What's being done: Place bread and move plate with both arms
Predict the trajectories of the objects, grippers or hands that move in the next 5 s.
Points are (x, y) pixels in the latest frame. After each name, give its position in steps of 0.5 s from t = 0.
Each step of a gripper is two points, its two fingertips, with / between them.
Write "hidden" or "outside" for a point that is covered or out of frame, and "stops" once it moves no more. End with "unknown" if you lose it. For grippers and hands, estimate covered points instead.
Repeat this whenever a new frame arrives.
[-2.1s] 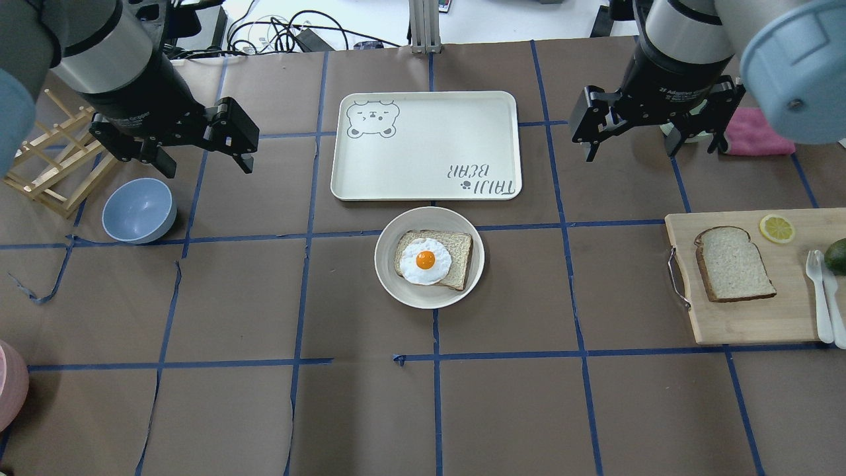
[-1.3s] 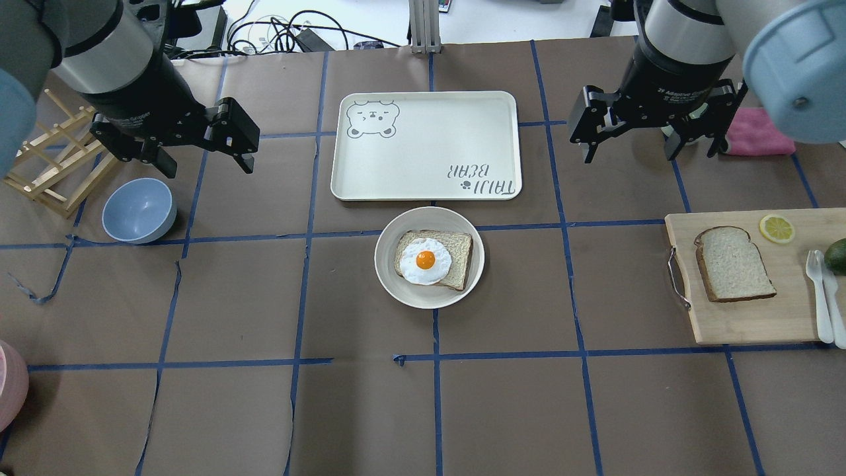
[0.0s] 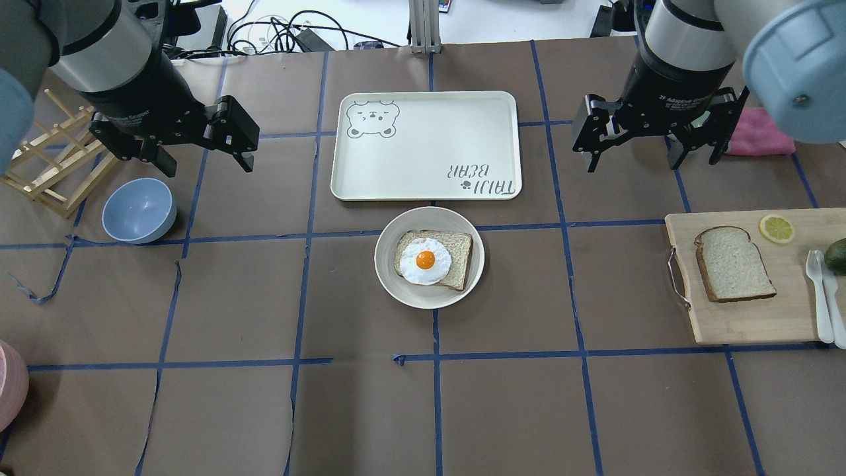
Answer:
robot's right gripper: (592, 167)/(667, 165) (592, 168)/(667, 166) (593, 167)/(668, 165) (609, 168)/(682, 170) (619, 167)/(690, 169) (663, 181)/(715, 186) (680, 208)/(725, 212) (686, 229)/(726, 233) (687, 242)/(725, 246) (698, 247)/(711, 248) (706, 244)/(707, 244)

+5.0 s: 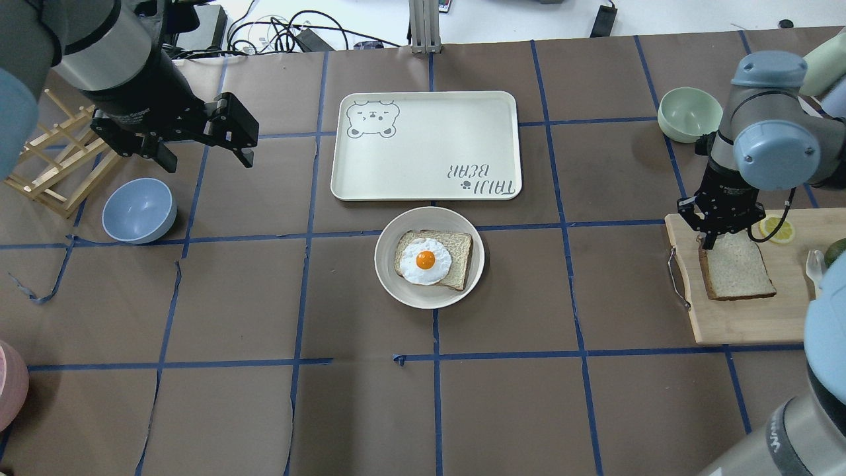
plain bread slice: (736, 263) (739, 258) (687, 244) (617, 235) (501, 250) (440, 258) (429, 253) (426, 246) stops
robot's left gripper: (178, 167)/(248, 161) (178, 167)/(248, 161) (178, 167)/(248, 161) (178, 167)/(248, 161) (178, 167)/(248, 162) (177, 167)/(247, 162) (177, 167)/(247, 162) (177, 167)/(247, 162) (175, 163)/(245, 158) (185, 165)/(253, 158) (222, 182)/(283, 171)
robot's right gripper: (707, 244)/(708, 244) (724, 229)/(725, 229) (717, 204)/(718, 204) (598, 204)/(599, 204) (469, 223)/(470, 223) (433, 226)/(433, 226) (421, 219)/(432, 227) (437, 183)/(477, 203) (500, 180)/(564, 186) (562, 161)/(629, 159) (574, 134)/(643, 130)

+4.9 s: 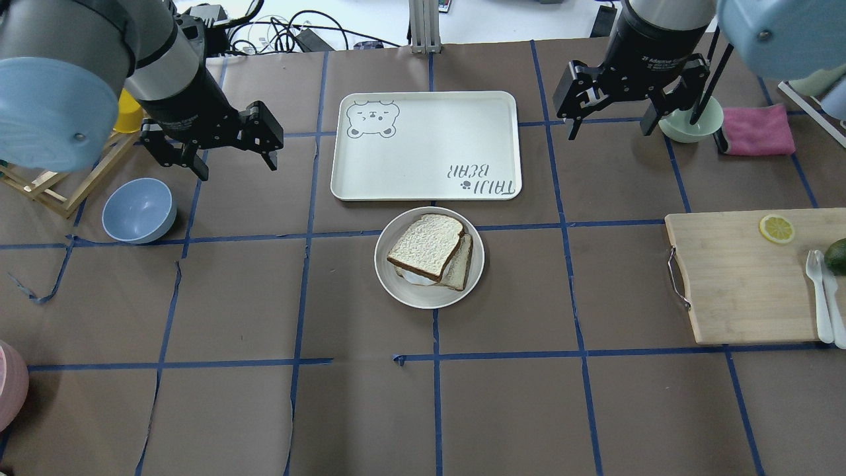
plain bread slice: (426, 246) (426, 246) (426, 246) (426, 246) (421, 244) (419, 233) (415, 189) (415, 129) (417, 115) (418, 120) (418, 131)
round white plate: (430, 258) (430, 258) (430, 258) (430, 258) (425, 257) (422, 246) (419, 203) (419, 143) (420, 126) (422, 132) (423, 143)
bread slice with fried egg: (434, 259) (434, 259) (434, 259) (434, 259) (430, 259) (427, 249) (424, 205) (424, 145) (425, 130) (427, 135) (427, 144)
robot's left gripper: (208, 175)/(271, 165) (284, 221)/(336, 208) (328, 262)/(372, 252) (350, 270)/(386, 263) (363, 265)/(380, 262) (369, 250)/(371, 250) (366, 212)/(368, 212) (366, 151)/(368, 150) (372, 130)/(374, 130) (375, 148)/(377, 147) (354, 148)/(376, 139)
robot's right gripper: (572, 134)/(641, 131) (578, 132)/(648, 128) (579, 129)/(649, 125) (581, 123)/(651, 119) (588, 117)/(659, 114) (592, 112)/(662, 110) (593, 111)/(664, 110) (598, 113)/(669, 110) (599, 113)/(670, 109) (604, 111)/(675, 108) (610, 112)/(682, 111)

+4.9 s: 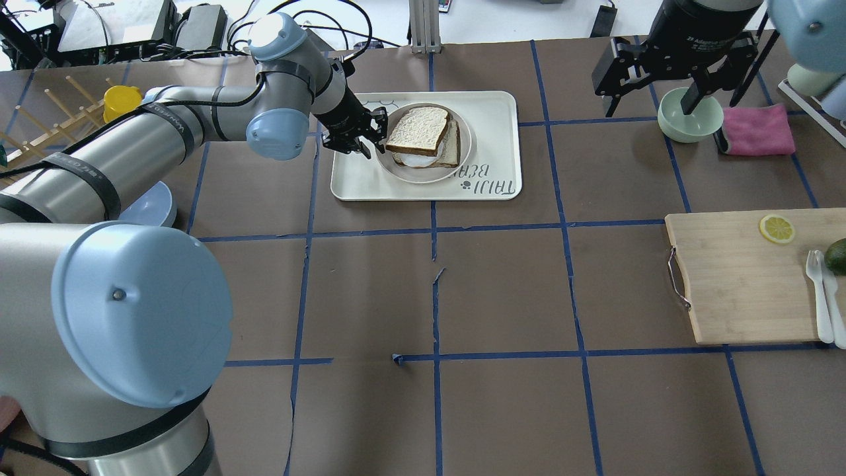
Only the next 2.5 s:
robot's left gripper: (363, 151)/(377, 145) (326, 133)/(372, 115) (281, 145)/(341, 124) (216, 173)/(287, 166) (205, 160)/(276, 158) (206, 156)/(276, 154)

